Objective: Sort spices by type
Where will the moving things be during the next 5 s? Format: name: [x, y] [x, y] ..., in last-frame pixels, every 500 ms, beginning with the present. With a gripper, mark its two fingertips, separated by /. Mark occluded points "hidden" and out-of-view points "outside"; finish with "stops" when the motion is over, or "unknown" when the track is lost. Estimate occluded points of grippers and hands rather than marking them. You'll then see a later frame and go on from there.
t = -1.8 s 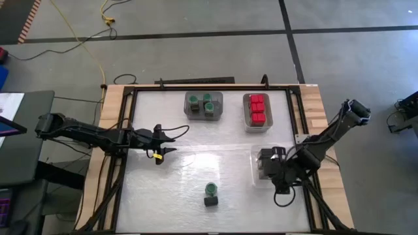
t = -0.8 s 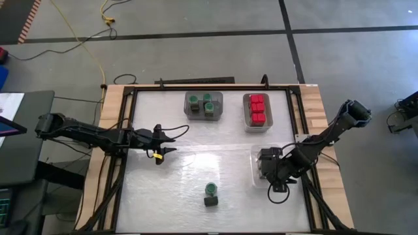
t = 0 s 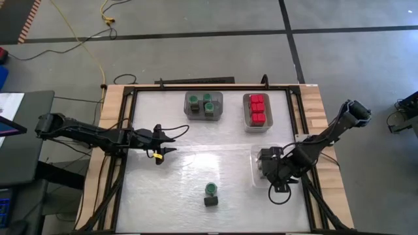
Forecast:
robot's right gripper: [270, 177]/[269, 169] [270, 177]/[269, 169] [271, 178]/[270, 170] [270, 178]/[269, 168] [270, 178]/[270, 167] [274, 180]/[274, 172] [275, 180]/[275, 179] [275, 179]/[275, 179] [275, 181]/[275, 181] [277, 178]/[277, 178] [278, 177]/[278, 177]

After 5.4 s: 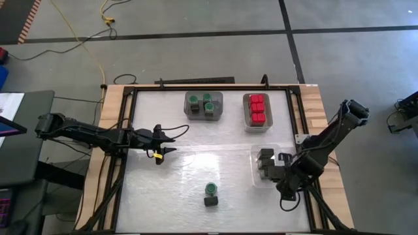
robot's right gripper: [278, 180]/[278, 179] [246, 172]/[246, 171] [228, 144]/[228, 143] [219, 129]/[221, 124] [213, 132]/[219, 123] [209, 142]/[214, 132] [207, 157]/[212, 145] [203, 175]/[207, 163] [203, 179]/[209, 168] [204, 188]/[209, 176] [208, 191]/[212, 179]

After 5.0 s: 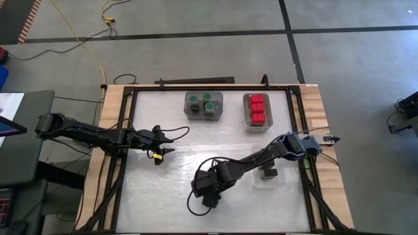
robot's right gripper: [208, 191]/[212, 179] [217, 187]/[220, 174] [229, 187]/[229, 173] [225, 188]/[226, 175] [223, 189]/[224, 173] [227, 190]/[228, 172] [227, 191]/[227, 173] stops

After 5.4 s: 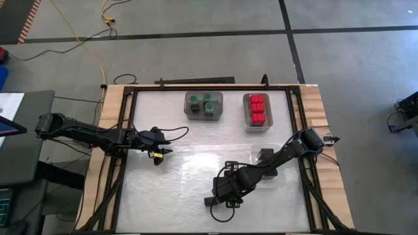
green-lidded spice jar: hidden hidden hidden [218, 124] [211, 118] [203, 112] [200, 109] stops
robot's right gripper: [227, 189]/[227, 179] [229, 187]/[229, 177] [230, 158]/[230, 148] [219, 129]/[220, 120] [197, 114]/[198, 106] [196, 109]/[197, 101] [196, 113]/[196, 106] [196, 113]/[196, 105] stops

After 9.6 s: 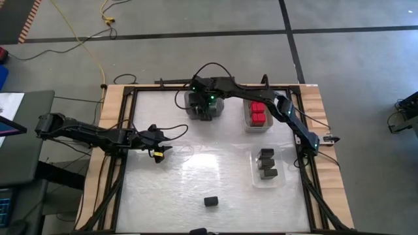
robot's left gripper: [171, 140]/[173, 146] [171, 140]/[173, 146] [171, 140]/[173, 146] [171, 140]/[173, 146] [171, 141]/[173, 147] [171, 141]/[173, 147] [170, 140]/[173, 146] [170, 140]/[173, 146] [172, 138]/[174, 144] [170, 133]/[170, 141] [163, 131]/[163, 139]
robot's right gripper: [199, 114]/[198, 105] [203, 110]/[202, 100] [218, 131]/[219, 120] [239, 153]/[241, 142] [240, 153]/[242, 142] [238, 148]/[241, 138] [237, 145]/[241, 132] [235, 145]/[241, 130] [214, 160]/[217, 142] [211, 164]/[215, 147] [212, 165]/[216, 148]

